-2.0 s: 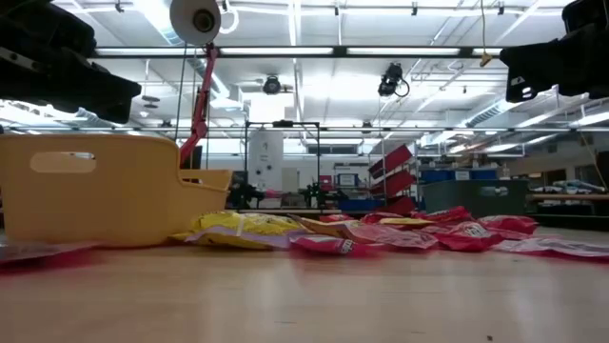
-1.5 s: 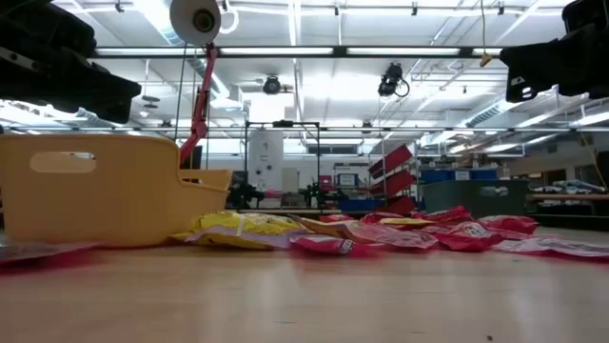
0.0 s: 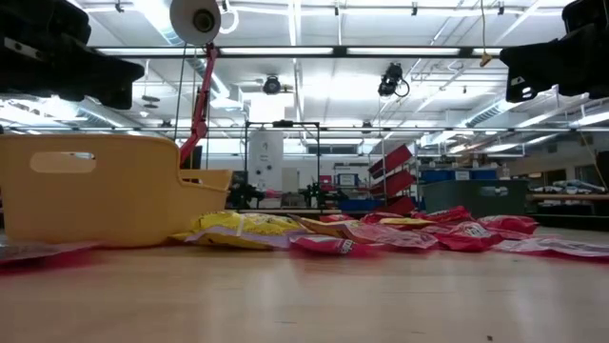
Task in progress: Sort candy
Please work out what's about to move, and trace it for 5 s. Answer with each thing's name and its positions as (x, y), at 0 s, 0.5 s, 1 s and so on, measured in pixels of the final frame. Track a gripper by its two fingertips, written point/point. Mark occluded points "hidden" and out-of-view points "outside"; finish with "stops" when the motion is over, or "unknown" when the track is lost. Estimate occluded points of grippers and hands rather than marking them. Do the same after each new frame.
robot's left gripper: (141, 72)/(140, 72) (141, 73)/(140, 72) (146, 77)/(146, 77) (146, 77)/(146, 77) (147, 47)/(146, 47) outside (161, 43)/(161, 43) (182, 51)/(182, 51) (172, 75)/(172, 75) (170, 80)/(170, 79) (169, 81)/(169, 81)
robot's right gripper: (503, 58)/(503, 58) (503, 58)/(503, 58) (504, 42)/(504, 42) (509, 8)/(508, 8) outside/(475, 0) outside outside outside outside outside (322, 60)/(322, 60)

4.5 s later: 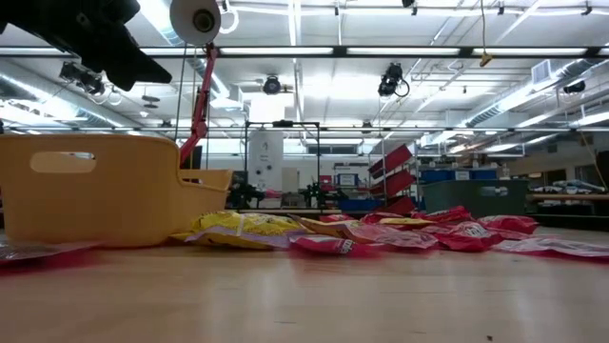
yellow candy packet: (320, 225) (320, 225) (320, 225) (320, 225) (320, 225) (320, 226) (320, 226) (320, 221) (326, 197) (346, 166) (384, 125)
robot's left gripper: (170, 80)/(170, 79) (169, 81)/(169, 81) (169, 82)/(169, 82) (168, 84)/(168, 84) (167, 85)/(167, 85) (167, 87)/(167, 86) (166, 100)/(166, 100) (171, 90)/(171, 90) (176, 81)/(176, 81) stops
robot's right gripper: outside (322, 60)/(322, 60) (314, 139)/(315, 138) (321, 188)/(323, 185) (330, 219)/(331, 214) (334, 237)/(337, 232) (337, 239)/(338, 237) (340, 228)/(340, 228) (342, 176)/(342, 176) (362, 147)/(362, 147) (400, 105)/(400, 105)

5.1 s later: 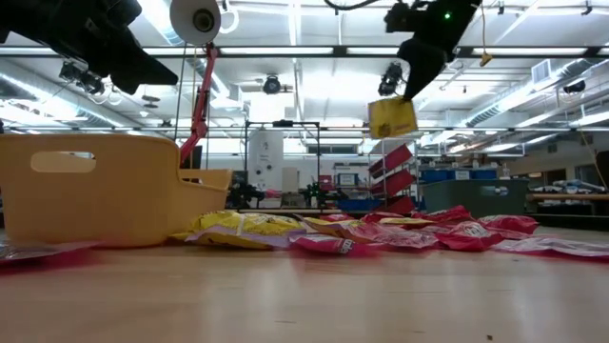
yellow candy packet: (392, 117) (433, 123) (462, 150) (477, 172) (484, 187) (484, 187) (484, 194) (484, 200) hidden hidden hidden
robot's right gripper: (409, 100)/(409, 100) (451, 103)/(451, 103) (481, 137)/(481, 137) (488, 166)/(488, 166) (492, 173)/(492, 173) (491, 173)/(491, 173) (492, 184)/(492, 184) (490, 187)/(490, 187) (476, 190)/(480, 188) (451, 189)/(456, 188) (433, 181)/(437, 181)

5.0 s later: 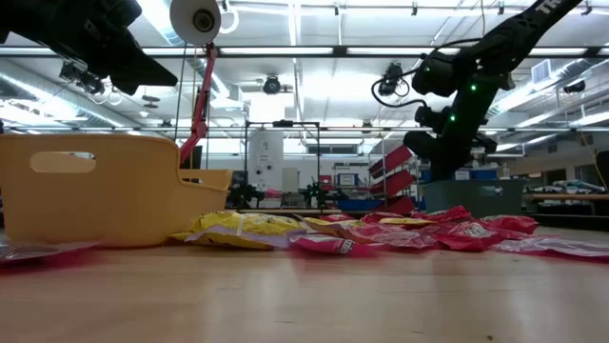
robot's right gripper: (433, 181)/(437, 181) (444, 183)/(444, 183) (442, 186)/(442, 186) (458, 193)/(458, 193) (454, 164)/(454, 164) (425, 127)/(425, 127) (404, 115)/(404, 115) (406, 156)/(406, 156) (397, 187)/(397, 187) (408, 203)/(407, 200) (411, 218)/(409, 212)

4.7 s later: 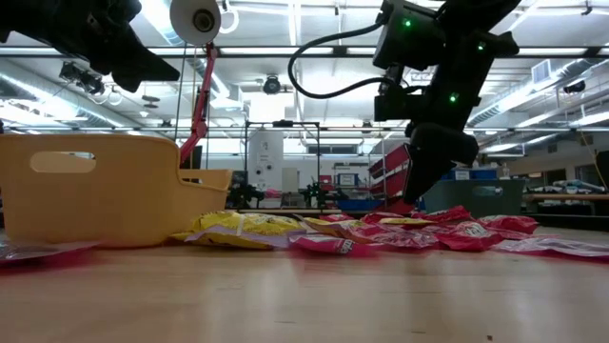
red and yellow candy packet: (407, 222) (406, 223) (405, 224) (403, 219) (397, 177) (393, 111) (424, 119) (449, 128) (456, 134) (457, 153) (457, 171)
robot's right gripper: (408, 203)/(407, 200) (415, 230)/(412, 223) (413, 228)/(412, 226) (413, 217)/(413, 217) (402, 162)/(402, 162) (399, 98)/(399, 98) (422, 98)/(422, 98) (448, 118)/(448, 118) (453, 126)/(453, 126) (454, 156)/(454, 156) (451, 167)/(451, 167)

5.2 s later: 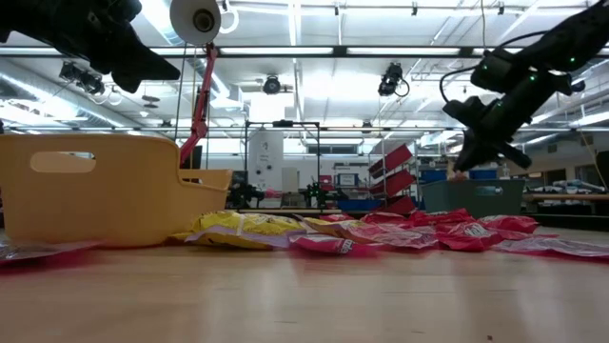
red and yellow candy packet: (458, 178) (458, 178) (469, 189) (458, 179) (456, 182) hidden (452, 181) hidden hidden hidden hidden
robot's right gripper: (454, 171)/(454, 171) (453, 171)/(453, 171) (465, 179)/(465, 179) (454, 174)/(454, 174) (450, 175)/(450, 175) (464, 184)/(464, 184) (450, 175)/(451, 176) (469, 187)/(476, 190) (467, 187)/(474, 189) (432, 139)/(438, 142) (401, 90)/(405, 95)

